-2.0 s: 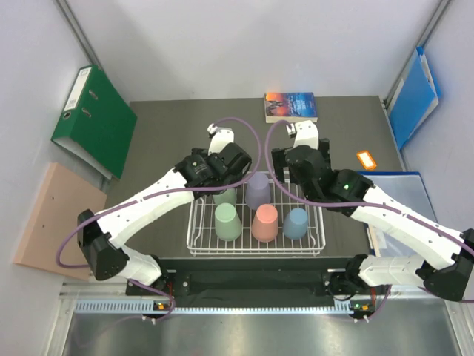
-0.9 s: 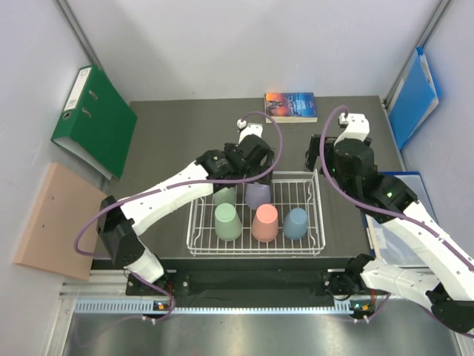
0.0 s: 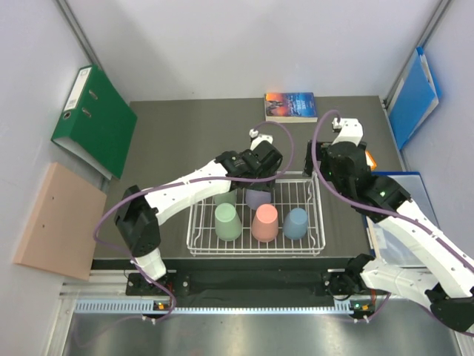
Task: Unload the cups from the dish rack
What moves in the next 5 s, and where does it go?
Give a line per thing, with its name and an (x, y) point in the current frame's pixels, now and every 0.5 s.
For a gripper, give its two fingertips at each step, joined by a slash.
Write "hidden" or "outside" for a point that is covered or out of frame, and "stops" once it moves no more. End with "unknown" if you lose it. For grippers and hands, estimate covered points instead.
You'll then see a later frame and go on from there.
large purple cup: (258, 191) (258, 184) (248, 137) (263, 135) (274, 138) (294, 130) (340, 119) (348, 135) (353, 139) stops
robot's left gripper: (250, 183)/(269, 186) (248, 170)/(268, 174) (230, 135)/(243, 128) (253, 131)/(255, 124) (262, 137)/(262, 130) (254, 142)/(264, 130) (198, 165)/(220, 151) (185, 175)/(209, 161) (191, 179)/(215, 167) stops
robot's right gripper: (308, 159)/(339, 159) (309, 158)/(341, 158) (311, 140)/(340, 142) (289, 138)/(305, 140) (276, 134)/(282, 134) (295, 120)/(296, 120) (341, 104)/(342, 104) (340, 133)/(342, 133) (344, 138)/(345, 138) (335, 136)/(348, 140) (332, 116)/(348, 124)

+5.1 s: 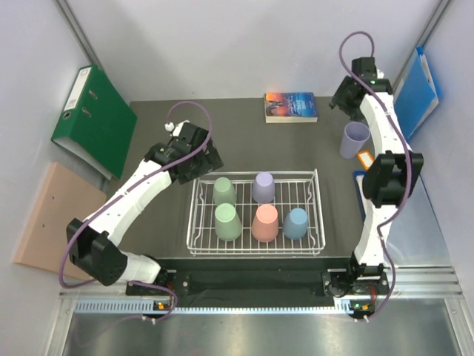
small purple cup: (264, 188) (264, 188) (264, 188) (264, 188) (265, 185) (282, 159) (283, 147) (289, 147) hidden hidden (329, 137)
robot's left gripper: (194, 177)/(219, 166) (229, 180)/(256, 180) (241, 172)/(268, 175) (254, 181)/(279, 185) (256, 180)/(274, 183) (265, 152)/(282, 150) (270, 144)/(276, 137) (280, 146)/(284, 137) (261, 130)/(274, 118) (229, 159)/(248, 144) (225, 166)/(244, 151)
robot's right gripper: (334, 109)/(350, 118) (315, 117)/(337, 124) (309, 151)/(333, 155) (310, 159)/(333, 163) (309, 162)/(333, 165) (314, 152)/(332, 156) (298, 152)/(314, 153) (290, 151)/(296, 151) (313, 130)/(313, 130) (319, 119)/(320, 120) (321, 133)/(321, 133)

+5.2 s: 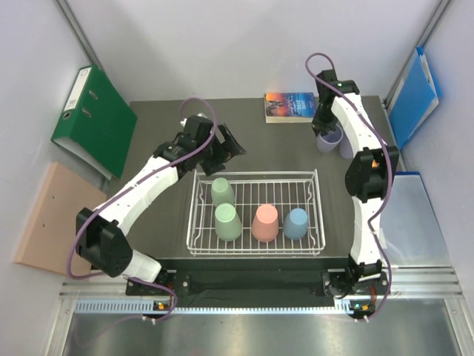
small green cup: (224, 192) (224, 192) (224, 192) (224, 192) (224, 192) (224, 192) (224, 192) (226, 193) (235, 169) (250, 144) (266, 135)
robot's left gripper: (225, 167)/(244, 152) (226, 170)/(246, 156) (227, 170)/(247, 157) (225, 171)/(246, 159) (213, 179)/(240, 177) (197, 186)/(225, 182) (206, 195)/(233, 191) (215, 192)/(232, 190) (217, 173)/(236, 169) (241, 146)/(247, 136) (257, 137)/(255, 127)
robot's right gripper: (319, 137)/(320, 137) (318, 142)/(318, 142) (312, 138)/(323, 142) (306, 108)/(325, 117) (279, 147)/(306, 148) (271, 175)/(298, 174) (269, 176)/(296, 175) (272, 176)/(299, 175) (273, 168)/(301, 168) (279, 150)/(304, 151) (272, 150)/(295, 148)

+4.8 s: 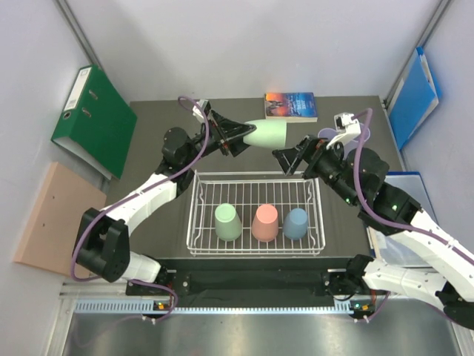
small green cup: (265, 133) (267, 137) (271, 124) (281, 112) (283, 133) (288, 146) (289, 148) (285, 148) stops
robot's left gripper: (256, 137)/(255, 127) (260, 141)/(257, 130) (257, 141)/(256, 126) (213, 139)/(228, 122) (197, 165)/(217, 148) (198, 170)/(218, 155) (200, 172)/(220, 157) (200, 174)/(221, 160) (200, 175)/(221, 160) (197, 173)/(219, 159) (202, 187)/(229, 184)
robot's right gripper: (274, 150)/(298, 149) (268, 140)/(287, 138) (272, 135)/(273, 135) (265, 85)/(266, 86) (262, 141)/(262, 141) (285, 144)/(285, 144) (281, 149)/(281, 149) (277, 148)/(277, 148) (270, 147)/(279, 147) (259, 126)/(282, 127) (262, 146)/(287, 143)

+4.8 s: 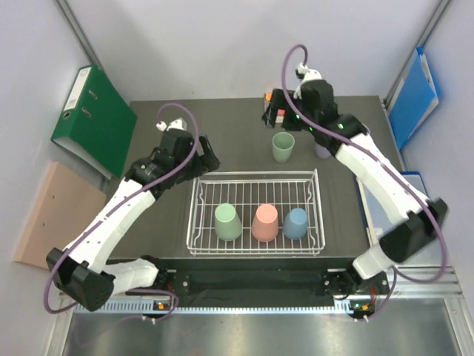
large green cup: (228, 222) (228, 222) (228, 222) (228, 221) (230, 189) (247, 148) (255, 137) (263, 125) (253, 102) (256, 118) (261, 143)
robot's left gripper: (194, 172)/(218, 163) (202, 201)/(229, 200) (213, 217)/(241, 219) (215, 218)/(236, 218) (216, 190)/(238, 188) (236, 153)/(242, 144) (250, 144)/(250, 136) (250, 137)/(249, 124) (214, 158)/(228, 139) (195, 170)/(214, 152) (195, 173)/(215, 156)
robot's right gripper: (263, 118)/(289, 120) (254, 162)/(279, 157) (252, 164)/(277, 158) (259, 166)/(285, 160) (270, 160)/(294, 157) (275, 152)/(292, 149) (263, 150)/(279, 145) (257, 138)/(257, 138) (250, 95)/(251, 95) (253, 133)/(253, 133) (251, 147)/(251, 147)

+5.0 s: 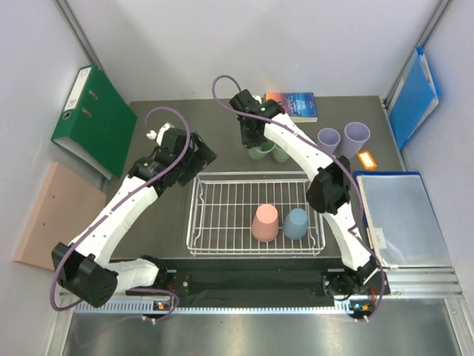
robot's left gripper: (195, 173)/(215, 156) (196, 175)/(217, 159) (196, 176)/(217, 160) (197, 176)/(218, 161) (195, 175)/(217, 161) (183, 173)/(206, 160) (177, 185)/(201, 174) (178, 193)/(202, 179) stops
robot's right gripper: (251, 147)/(252, 147) (253, 151)/(253, 151) (249, 153)/(254, 152) (242, 151)/(255, 149) (238, 130)/(256, 129) (265, 141)/(295, 138) (282, 198)/(313, 193) (304, 221)/(334, 217) (283, 222)/(313, 214) (283, 223)/(312, 216) (285, 218)/(309, 212)

